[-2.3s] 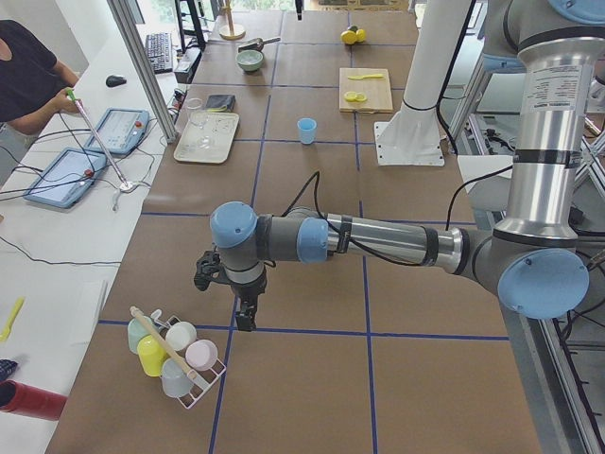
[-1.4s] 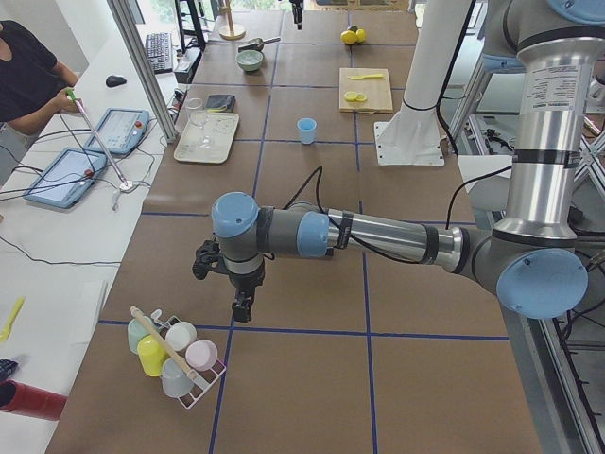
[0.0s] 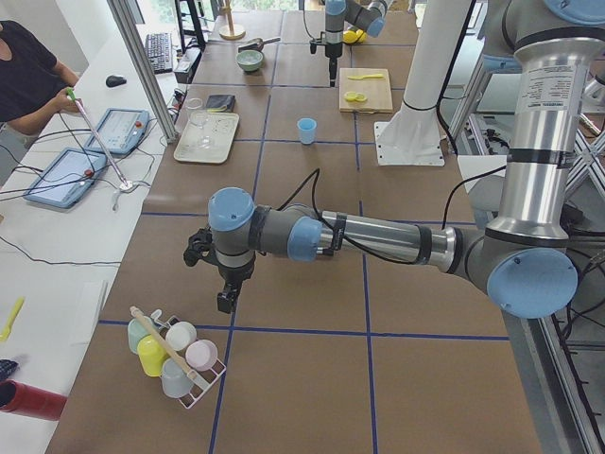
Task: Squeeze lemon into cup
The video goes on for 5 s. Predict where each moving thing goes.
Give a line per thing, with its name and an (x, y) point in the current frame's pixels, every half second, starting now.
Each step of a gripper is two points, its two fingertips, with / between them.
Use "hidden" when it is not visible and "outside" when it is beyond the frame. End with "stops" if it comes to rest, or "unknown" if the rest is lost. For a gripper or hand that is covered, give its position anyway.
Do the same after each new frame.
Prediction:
robot's left gripper: (231, 309)/(246, 279) (232, 302)/(247, 272) (233, 297)/(248, 267) stops
robot's right gripper: (332, 87)/(332, 79) (344, 95)/(344, 85) (349, 98)/(350, 87) (351, 100)/(352, 89) (353, 103)/(354, 92) (354, 104)/(354, 94) (353, 104)/(354, 94) (352, 103)/(352, 95) (350, 101)/(351, 94) (349, 97)/(350, 93) (348, 95)/(348, 90)

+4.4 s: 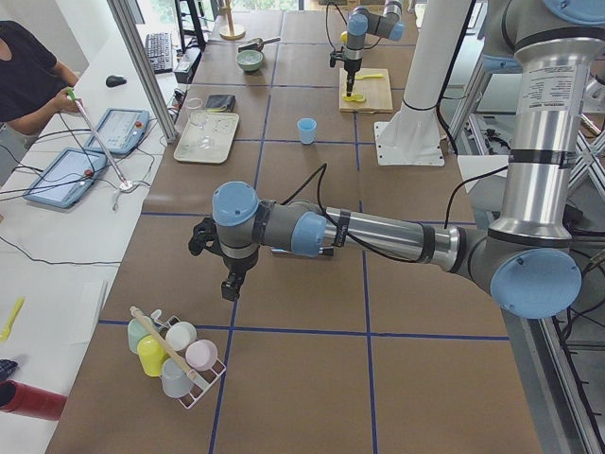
yellow lemon slice: (348, 95) (344, 92) (340, 89) (330, 95) (321, 103) (312, 111) (305, 118) (305, 122) hidden hidden hidden
robot's left gripper: (235, 295)/(250, 265) (236, 294)/(251, 264) (237, 295)/(251, 265) (240, 297)/(254, 266) (241, 297)/(255, 267) (241, 297)/(256, 267) (242, 297)/(256, 267) (242, 297)/(256, 267) (243, 298)/(257, 268) (258, 279)/(270, 253) (278, 261)/(283, 236)
robot's right gripper: (349, 98)/(350, 93) (348, 96)/(349, 91) (344, 94)/(345, 89) (332, 99)/(333, 94) (318, 106)/(320, 101) (310, 115)/(312, 110) (306, 121)/(309, 116) (307, 124)/(311, 116) (307, 121)/(312, 112) (307, 92)/(312, 83) (305, 70)/(307, 60)

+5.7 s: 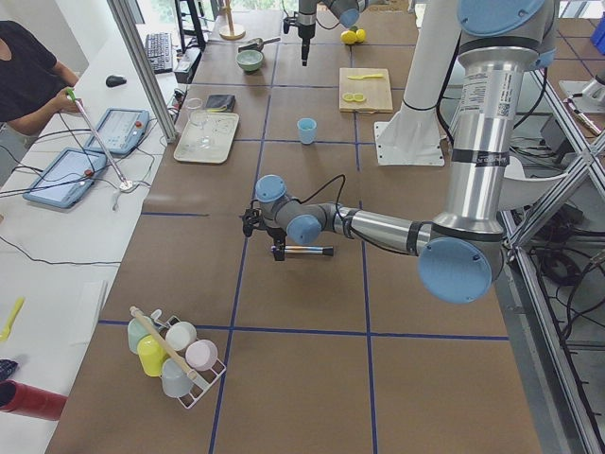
steel muddler with black tip: (302, 251) (302, 251) (302, 251) (303, 244) (303, 219) (298, 173) (293, 125) (293, 108) (296, 103) (297, 104) (299, 110)
robot's left gripper: (282, 259)/(284, 236) (280, 260)/(282, 240) (282, 260)/(284, 242) (281, 255)/(282, 248) (281, 220)/(283, 214) (286, 160)/(289, 154) (278, 113)/(283, 108) (279, 88)/(284, 82) (284, 87)/(288, 82) (286, 92)/(289, 87) (288, 101)/(291, 96)
robot's right gripper: (306, 67)/(307, 57) (306, 68)/(307, 57) (306, 68)/(307, 58) (307, 68)/(308, 58) (308, 68)/(309, 58) (310, 66)/(311, 56) (310, 65)/(311, 56) (311, 58)/(312, 49) (305, 44)/(306, 36) (302, 37)/(303, 29) (304, 36)/(304, 28)

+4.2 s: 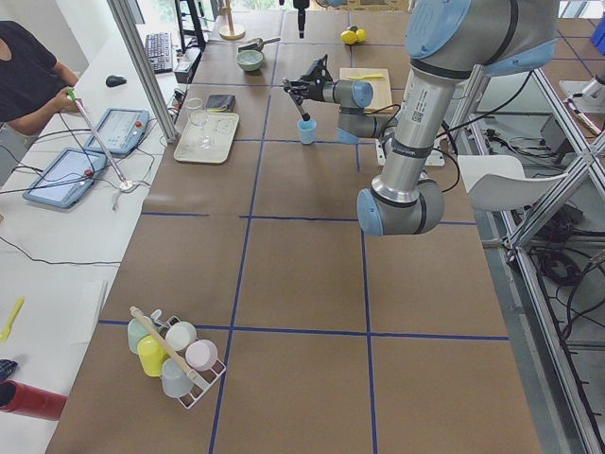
steel muddler with black tip: (297, 100) (298, 107) (299, 112) (299, 114) (296, 106) (287, 105) (280, 143) (280, 186) (304, 234) (305, 245) (306, 256)
robot's left gripper: (284, 90)/(288, 84) (287, 97)/(291, 92) (288, 103)/(291, 99) (288, 106)/(292, 101) (289, 97)/(293, 93) (273, 73)/(277, 69) (258, 98)/(263, 94) (262, 180)/(267, 174) (291, 241)/(293, 233) (280, 264)/(280, 256) (287, 260)/(288, 253)
robot's right gripper: (303, 39)/(303, 31) (303, 36)/(303, 28) (305, 36)/(304, 28) (305, 36)/(305, 28) (305, 35)/(304, 28) (304, 33)/(304, 25) (305, 25)/(305, 18) (305, 24)/(305, 16) stops

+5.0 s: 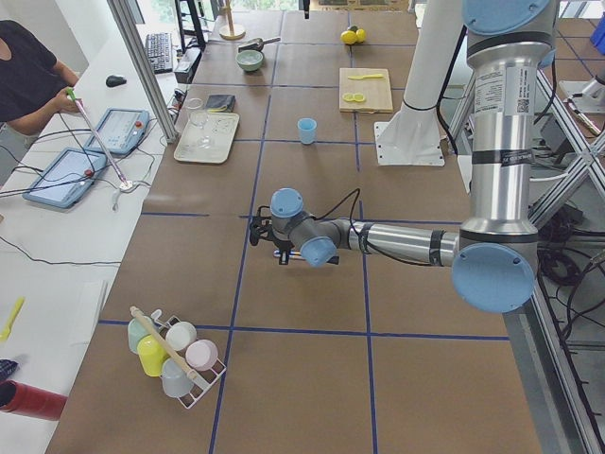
robot's left gripper: (287, 260)/(289, 253) (287, 261)/(288, 254) (287, 263)/(288, 255) (282, 263)/(284, 248) (262, 266)/(271, 241) (249, 303)/(263, 275) (260, 317)/(271, 285) (266, 312)/(275, 279) (265, 321)/(275, 288) (263, 322)/(274, 290) (257, 320)/(268, 288)

